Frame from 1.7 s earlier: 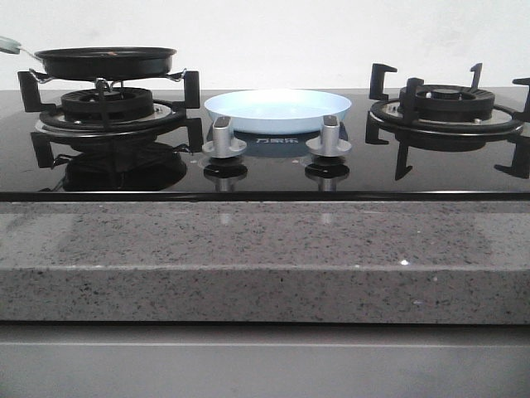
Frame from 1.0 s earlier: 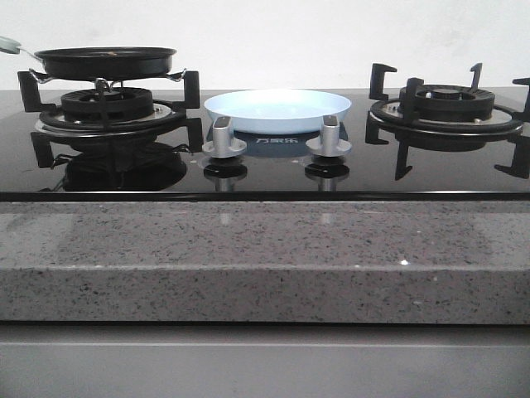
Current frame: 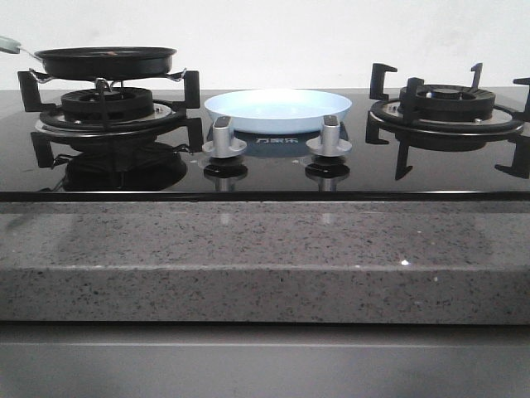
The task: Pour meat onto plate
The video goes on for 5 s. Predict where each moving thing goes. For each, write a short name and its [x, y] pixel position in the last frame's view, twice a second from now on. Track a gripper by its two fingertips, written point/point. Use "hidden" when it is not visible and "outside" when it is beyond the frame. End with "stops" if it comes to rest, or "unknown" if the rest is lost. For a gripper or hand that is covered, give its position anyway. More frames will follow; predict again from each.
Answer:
light blue plate: [278, 111] [278, 111] [278, 111] [278, 111] [278, 111] [278, 111] [278, 111] [278, 113] [272, 97] [256, 46] [262, 69]
robot's right gripper: outside outside outside outside [388, 17]/[427, 23] [327, 50]/[357, 58] [323, 90]/[350, 94] [327, 105]/[345, 107] [328, 102]/[330, 102] [327, 2]/[330, 3] [342, 38]/[344, 39]

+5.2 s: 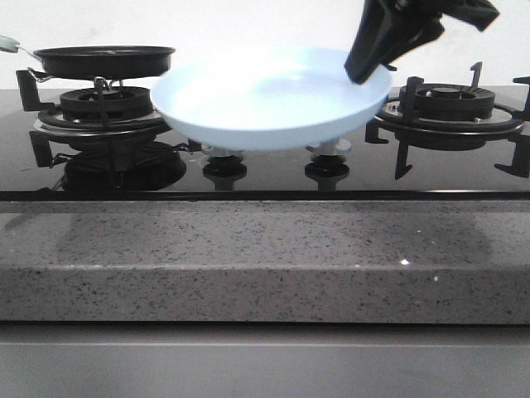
light blue plate: [271, 98] [272, 119] stops
robot's right gripper: [349, 69]/[351, 70] [346, 90]/[349, 91] stops

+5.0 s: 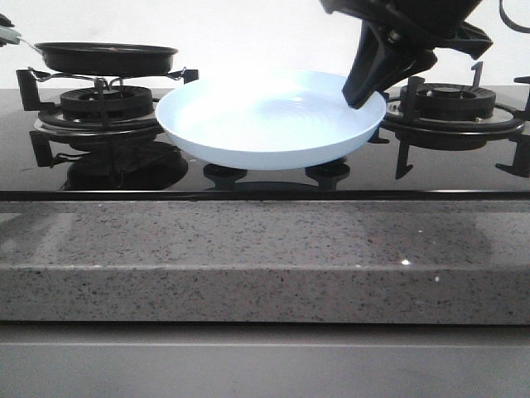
black frying pan: [105, 58] [101, 2] [160, 3] [202, 18] [206, 6] [230, 3] [227, 2] [178, 4] [134, 15] [115, 42] [117, 55]
brown meat slices: [111, 51] hidden hidden [204, 32] [206, 22] [235, 69] [240, 115] [242, 118] stops

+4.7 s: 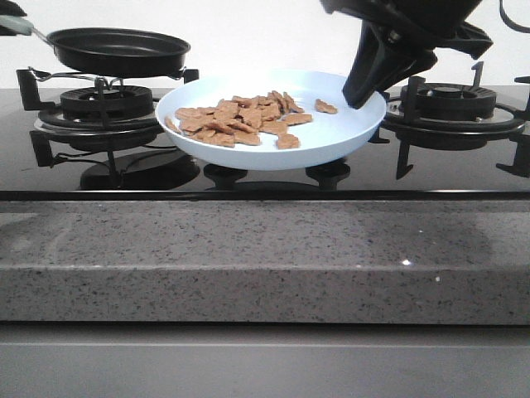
light blue plate: [272, 119] [272, 119] [272, 119] [272, 119] [272, 119] [279, 96] [293, 50] [284, 72] [280, 109] [278, 115] [278, 115]
black frying pan: [118, 51] [117, 57] [116, 62] stops
brown meat slices: [243, 119] [243, 119] [243, 119] [243, 119] [243, 119] [251, 96] [268, 50] [263, 74] [263, 110] [265, 114] [265, 114]
robot's right gripper: [346, 89]/[348, 90] [346, 89]/[348, 90] [346, 89]/[348, 90] [346, 89]/[348, 90] [346, 89]/[348, 90] [346, 89]/[348, 90] [361, 29]/[363, 30] [341, 55]/[343, 56] [331, 91]/[340, 93] [343, 27]/[369, 33] outside

